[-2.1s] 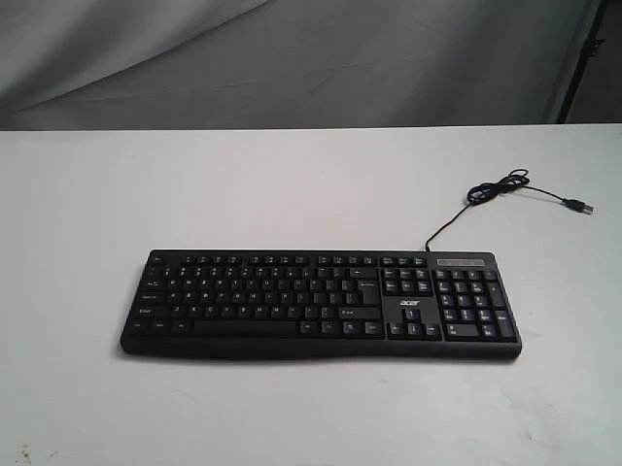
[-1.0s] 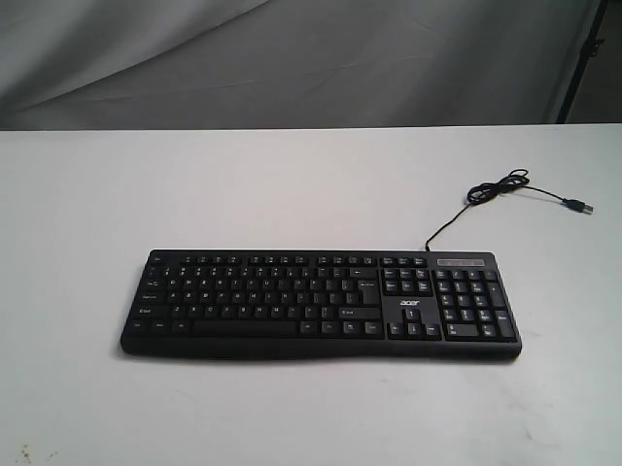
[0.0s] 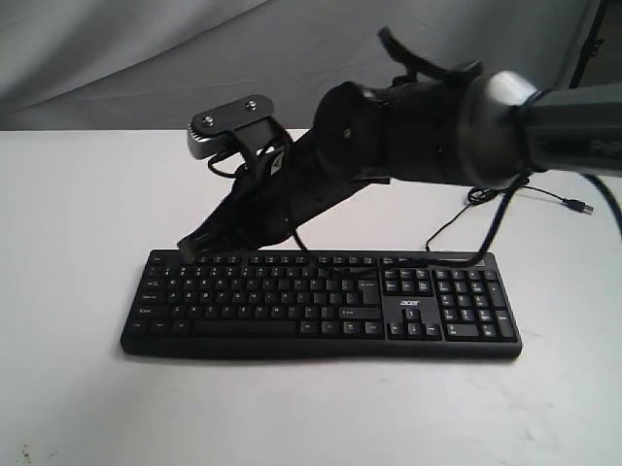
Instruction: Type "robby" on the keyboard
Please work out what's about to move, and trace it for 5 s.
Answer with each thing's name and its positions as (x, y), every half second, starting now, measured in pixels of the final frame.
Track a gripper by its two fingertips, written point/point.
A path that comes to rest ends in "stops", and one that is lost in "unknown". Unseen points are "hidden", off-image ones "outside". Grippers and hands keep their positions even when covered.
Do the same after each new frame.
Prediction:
robot's right gripper: (223, 234)/(223, 234) (210, 263)/(210, 263) (192, 271)/(192, 271) (219, 270)/(219, 270) (215, 276)/(215, 276) (215, 275)/(215, 275) (275, 245)/(275, 245) (295, 269)/(295, 269) (296, 264)/(296, 264) (298, 275)/(298, 275) (296, 263)/(296, 263)

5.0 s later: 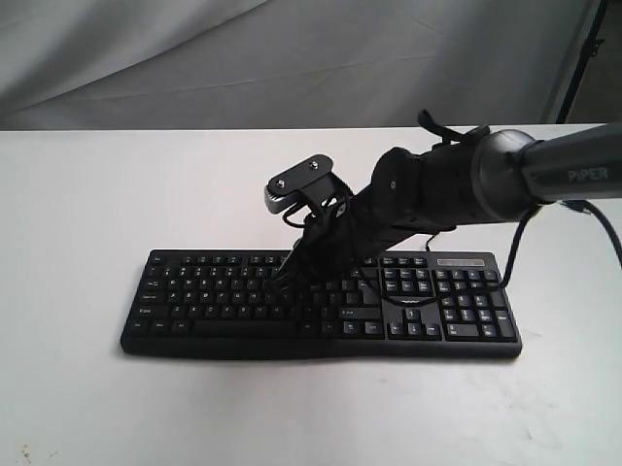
robot's right gripper: (297, 265)/(297, 265) (245, 263)/(245, 263) (233, 297)/(233, 297) (238, 307)/(238, 307) (235, 292)/(235, 292) (240, 305)/(240, 305) (254, 258)/(254, 258) (247, 263)/(247, 263) (250, 274)/(250, 274) (286, 243)/(286, 243) (388, 223)/(388, 223)

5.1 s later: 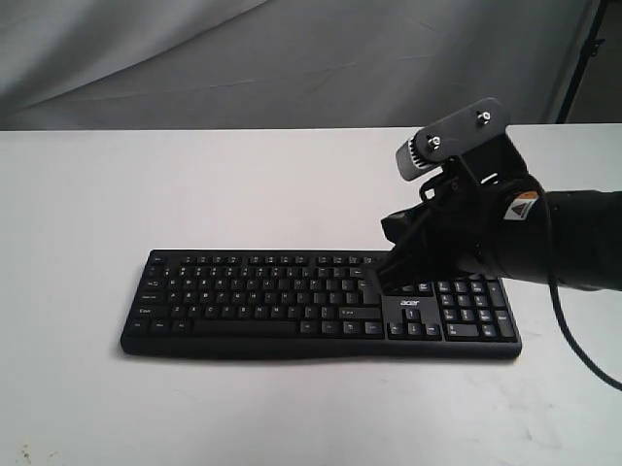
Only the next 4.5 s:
robot's right gripper: (389, 224)/(389, 224) (465, 179)/(465, 179) outside outside outside outside stops

